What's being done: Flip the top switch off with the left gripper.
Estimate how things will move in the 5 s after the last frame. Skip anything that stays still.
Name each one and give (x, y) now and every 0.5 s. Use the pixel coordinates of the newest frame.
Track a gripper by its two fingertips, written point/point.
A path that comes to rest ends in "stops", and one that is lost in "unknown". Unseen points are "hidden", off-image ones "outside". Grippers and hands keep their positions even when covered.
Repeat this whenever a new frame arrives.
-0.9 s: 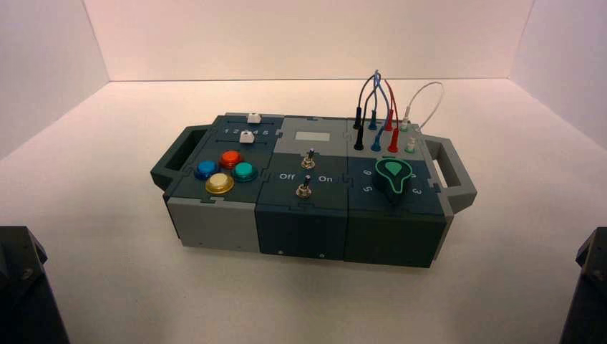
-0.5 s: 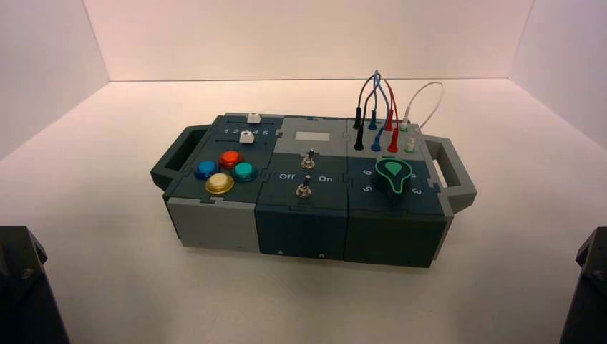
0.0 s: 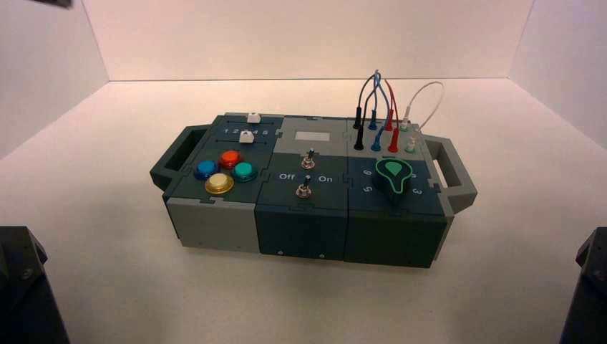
robot's left gripper: outside (123, 66)/(123, 66) (157, 103)/(158, 103) (176, 122)/(176, 121) (199, 100)/(200, 100) (272, 93)/(272, 93) (305, 101)/(305, 101) (323, 127)/(323, 127) (328, 148)/(329, 148) (326, 151)/(326, 151) (315, 144)/(315, 144)
robot's right gripper: outside outside (432, 11)/(433, 12) (385, 51)/(386, 51) (396, 89)/(397, 90) (447, 131)/(448, 131) (447, 157)/(448, 158) (437, 163)/(438, 163) (435, 161)/(435, 161) stops

